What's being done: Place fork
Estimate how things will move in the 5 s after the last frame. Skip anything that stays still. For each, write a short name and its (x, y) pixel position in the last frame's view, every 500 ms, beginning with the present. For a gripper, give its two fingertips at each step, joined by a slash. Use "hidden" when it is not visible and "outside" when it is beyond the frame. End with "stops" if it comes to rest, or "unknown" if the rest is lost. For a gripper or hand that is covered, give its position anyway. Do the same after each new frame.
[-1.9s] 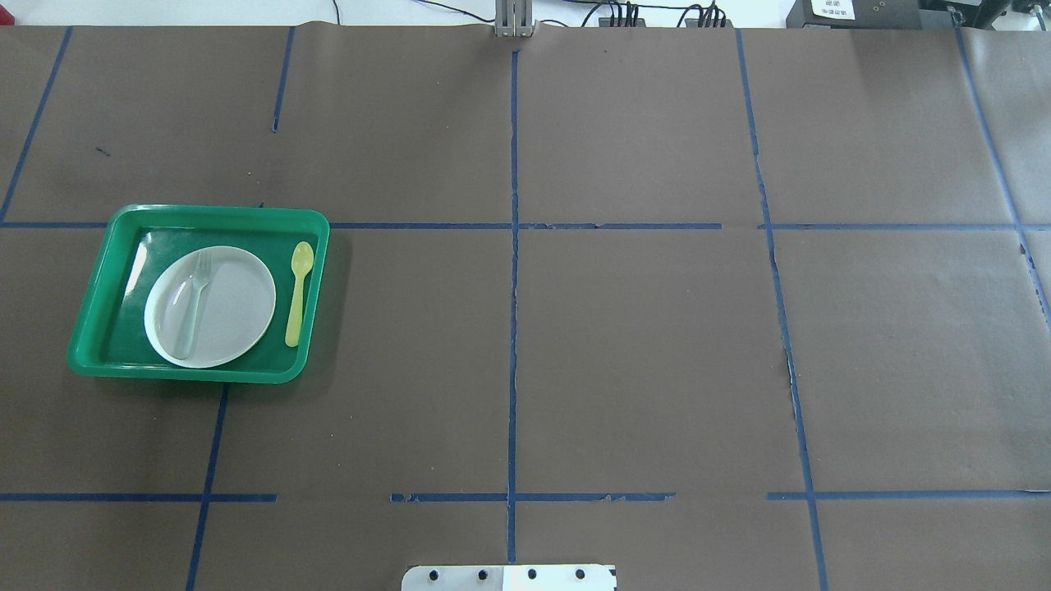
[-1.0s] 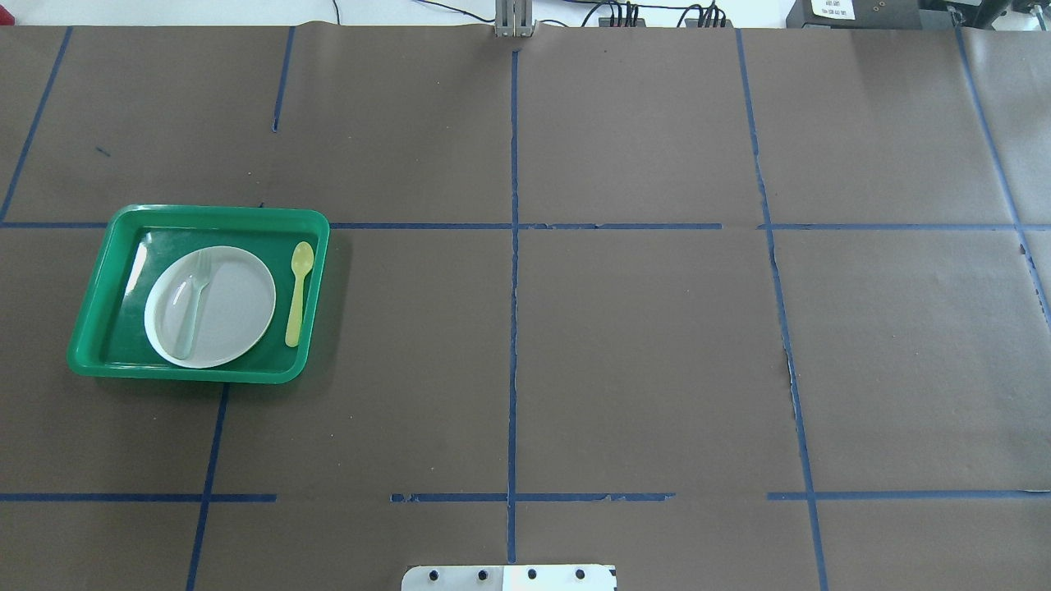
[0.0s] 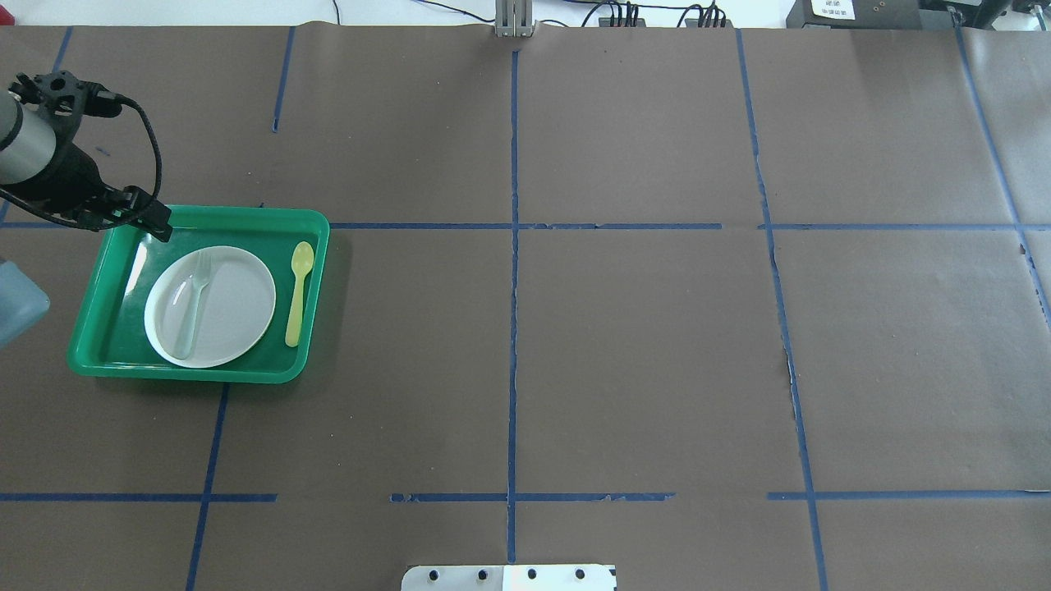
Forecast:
pale green plastic fork: (194, 305) (194, 305) (194, 305) (194, 305) (194, 305) (194, 305) (194, 305) (194, 305) (195, 306) (196, 308) (170, 310)
robot's left gripper: (100, 225)/(164, 237) (148, 263)/(208, 270) (159, 284)/(211, 290) (164, 295)/(211, 300) (167, 301)/(210, 306) (171, 306)/(210, 310) (176, 307)/(210, 311) (180, 308)/(207, 311) (186, 309)/(202, 311) (191, 314)/(202, 315) (172, 320)/(183, 322)

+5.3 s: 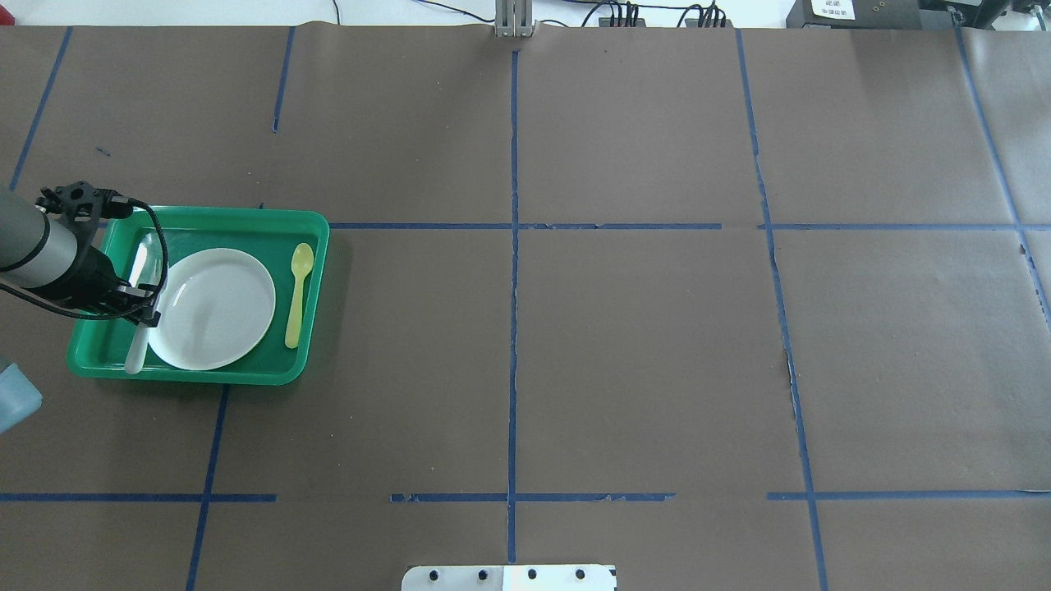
robot's left gripper: (144, 319)/(155, 321) (117, 314)/(128, 315) (116, 313)/(126, 314) (89, 279)/(129, 284) outside/(54, 211) outside outside outside stops

